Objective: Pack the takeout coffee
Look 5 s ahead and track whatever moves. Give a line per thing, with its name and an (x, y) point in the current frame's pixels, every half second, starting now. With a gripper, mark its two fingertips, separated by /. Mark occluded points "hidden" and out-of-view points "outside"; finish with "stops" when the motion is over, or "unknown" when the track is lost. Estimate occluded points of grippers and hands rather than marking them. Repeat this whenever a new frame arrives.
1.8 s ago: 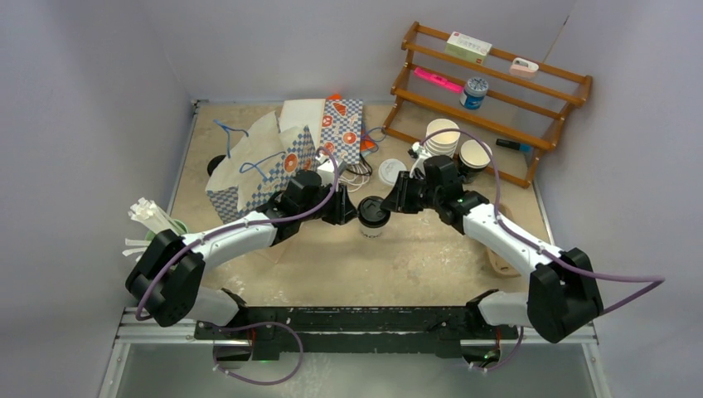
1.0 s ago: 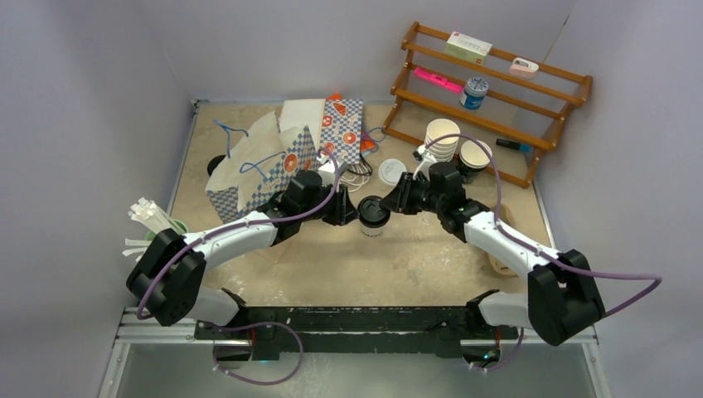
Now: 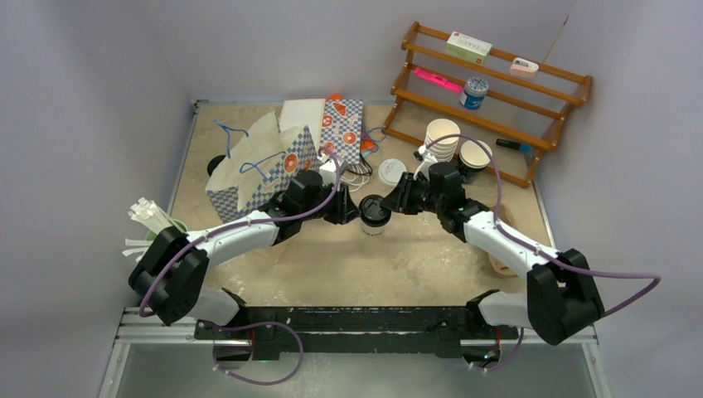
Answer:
robot's left gripper: (356, 211)/(360, 213) (354, 210)/(359, 212) (354, 195)/(360, 197) (350, 190)/(355, 191) (362, 192)/(371, 195) stops
robot's right gripper: (381, 205)/(385, 205) (378, 204)/(384, 204) (378, 199)/(393, 199) (385, 201)/(402, 201) (383, 223)/(401, 226) (382, 224)/(391, 226) (383, 221)/(391, 222) (384, 220)/(389, 221) stops

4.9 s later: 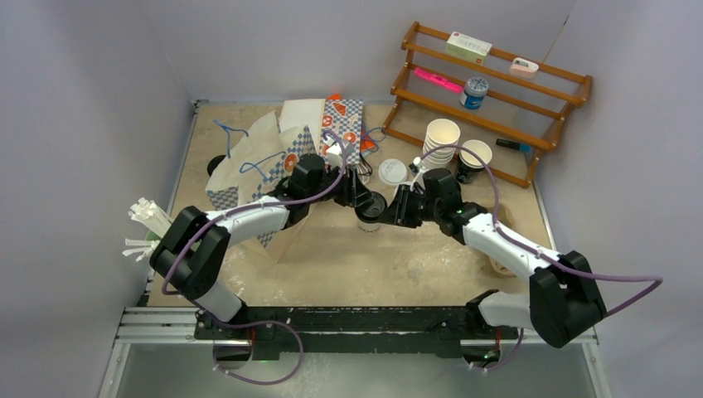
robot's left gripper: (366, 195)/(374, 198) (366, 196)/(373, 199) (368, 195)/(375, 198) (369, 192)/(378, 196) (368, 191)/(380, 195) (365, 187)/(380, 194) (349, 202)/(361, 207) (349, 217)/(356, 218) (349, 214)/(355, 214) (351, 212)/(357, 212) (355, 202)/(361, 203)
robot's right gripper: (380, 219)/(385, 220) (378, 220)/(383, 221) (376, 220)/(380, 221) (375, 219)/(380, 220) (382, 214)/(391, 216) (383, 205)/(407, 202) (389, 190)/(407, 187) (374, 187)/(389, 187) (368, 190)/(381, 190) (372, 194)/(385, 194) (374, 199)/(388, 199)

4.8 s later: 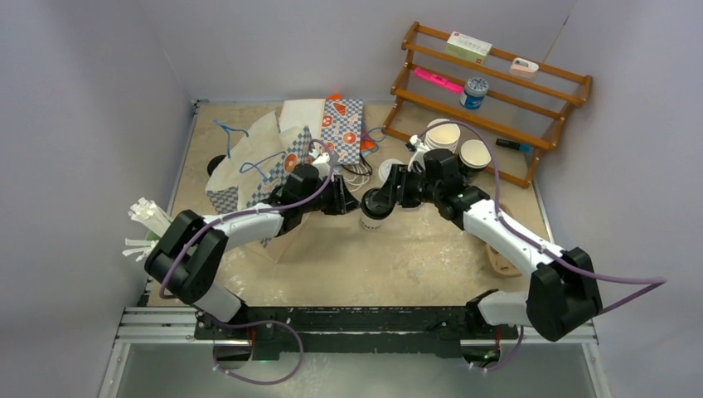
robot's left gripper: (354, 204)/(360, 204) (354, 199)/(360, 199) (341, 200)/(348, 201) (348, 216)/(354, 217) (351, 208)/(355, 208) (354, 202)/(359, 202) (361, 196)/(364, 196) (370, 186)/(373, 186) (376, 182)/(379, 183) (377, 180)/(384, 181) (364, 170)/(375, 172)
robot's right gripper: (374, 198)/(387, 198) (373, 200)/(389, 201) (375, 189)/(389, 188) (378, 187)/(383, 188) (376, 188)/(382, 188) (374, 190)/(383, 191) (381, 199)/(392, 200) (380, 192)/(404, 194) (376, 184)/(402, 187) (379, 184)/(405, 187) (389, 180)/(407, 182)

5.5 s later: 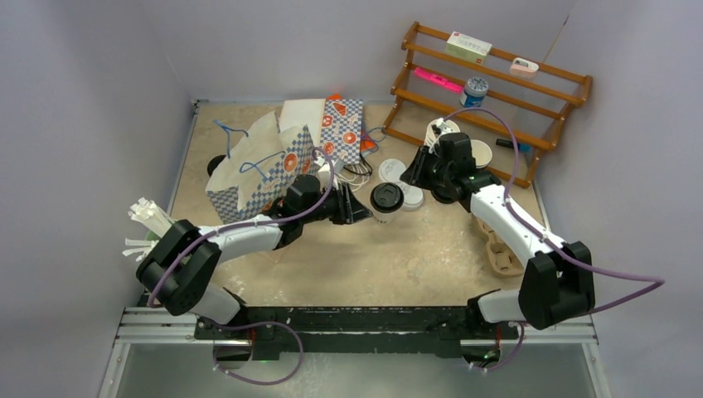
robot's right gripper: (401, 177)/(407, 179) (402, 185)/(405, 185) (401, 188)/(404, 188) (400, 188)/(403, 189) (400, 188)/(403, 189) (399, 188)/(402, 189) stops

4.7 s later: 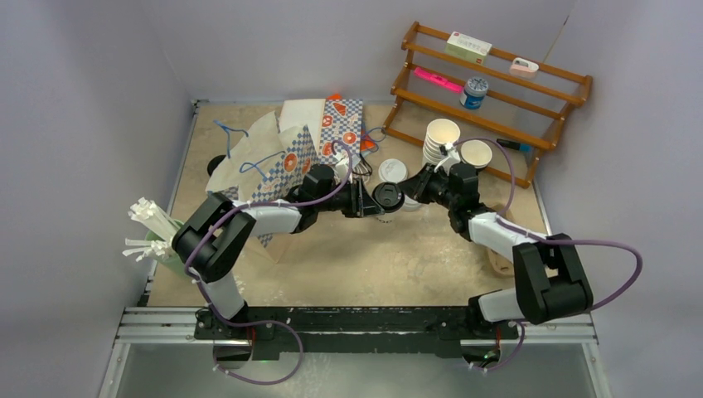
white coffee cup with black lid: (387, 202) (388, 202) (388, 204) (388, 207) (377, 243) (368, 251) (361, 255) (354, 258) (337, 261) (331, 262) (327, 262)
robot's left gripper: (377, 210)/(382, 211) (378, 210)/(383, 211) (375, 206)/(381, 207) (368, 196)/(374, 196) (367, 197)/(373, 198) (361, 207)/(378, 215) (361, 228)/(377, 251) (359, 239)/(375, 268) (326, 239)/(348, 264) (308, 246)/(334, 263) (303, 260)/(333, 269)
robot's right gripper: (397, 192)/(399, 193) (397, 192)/(399, 193) (405, 193)/(408, 194) (404, 208)/(407, 209) (405, 228)/(408, 229) (387, 238)/(411, 237) (384, 247)/(404, 244) (362, 225)/(384, 223) (334, 244)/(357, 236) (323, 249)/(346, 245) (320, 249)/(342, 254)

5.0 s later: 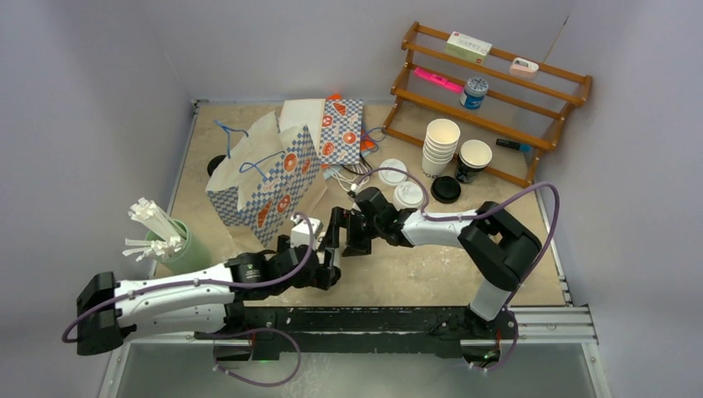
white coffee cup with black lid: (327, 262) (328, 262) (328, 259) (328, 256) (331, 257) (343, 269) (360, 271) (377, 275) (382, 275) (390, 276) (397, 268)
robot's left gripper: (302, 261)/(333, 271) (305, 259)/(337, 268) (312, 254)/(340, 263) (309, 253)/(340, 262) (317, 249)/(338, 259) (326, 234)/(343, 243) (322, 261)/(335, 268) (334, 289)/(357, 307) (353, 274)/(376, 295) (355, 269)/(377, 290) (354, 249)/(378, 269)
robot's right gripper: (319, 249)/(341, 254) (317, 245)/(338, 252) (320, 246)/(342, 251) (325, 232)/(350, 232) (339, 218)/(362, 216) (352, 224)/(374, 216) (357, 245)/(378, 234) (354, 252)/(378, 245) (363, 250)/(391, 246) (373, 263)/(395, 261) (374, 257)/(394, 251)

